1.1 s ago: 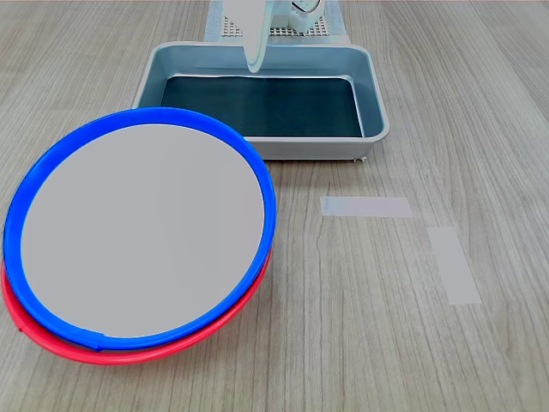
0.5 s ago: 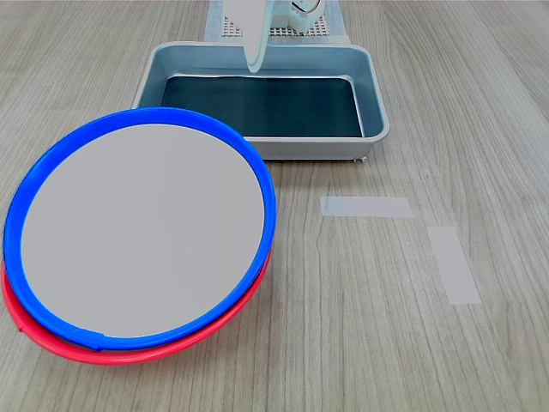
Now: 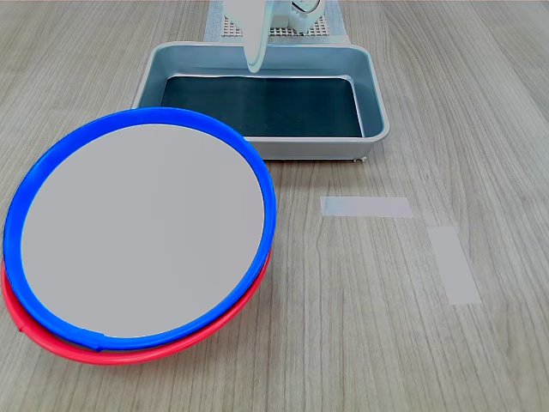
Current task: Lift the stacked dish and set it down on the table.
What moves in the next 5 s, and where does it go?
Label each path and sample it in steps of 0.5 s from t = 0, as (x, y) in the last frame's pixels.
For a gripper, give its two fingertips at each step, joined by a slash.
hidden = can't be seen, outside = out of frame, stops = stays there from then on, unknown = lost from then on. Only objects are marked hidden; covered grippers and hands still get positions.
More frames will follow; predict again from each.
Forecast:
blue-rimmed white dish: (140, 228) (140, 228) (140, 228) (140, 228) (140, 227) (189, 181) (336, 198) (423, 238) (422, 246) (418, 242) (418, 242)
white robot gripper: (252, 64)/(255, 71) (232, 57)/(235, 63) (212, 49)/(215, 56) (187, 87)/(192, 90) (160, 136)/(168, 134) (194, 87)/(199, 87) (299, 102)/(289, 99) (361, 152)/(342, 144) (351, 160)/(331, 151) (330, 144)/(310, 135) outside

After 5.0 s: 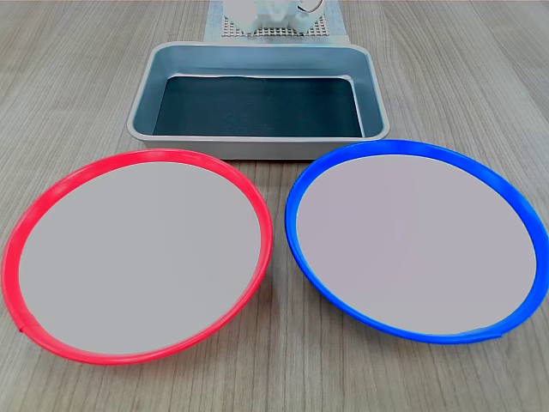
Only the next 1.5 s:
white robot gripper: outside (258, 54)/(260, 57) (257, 64)/(260, 71) (257, 64)/(260, 71)

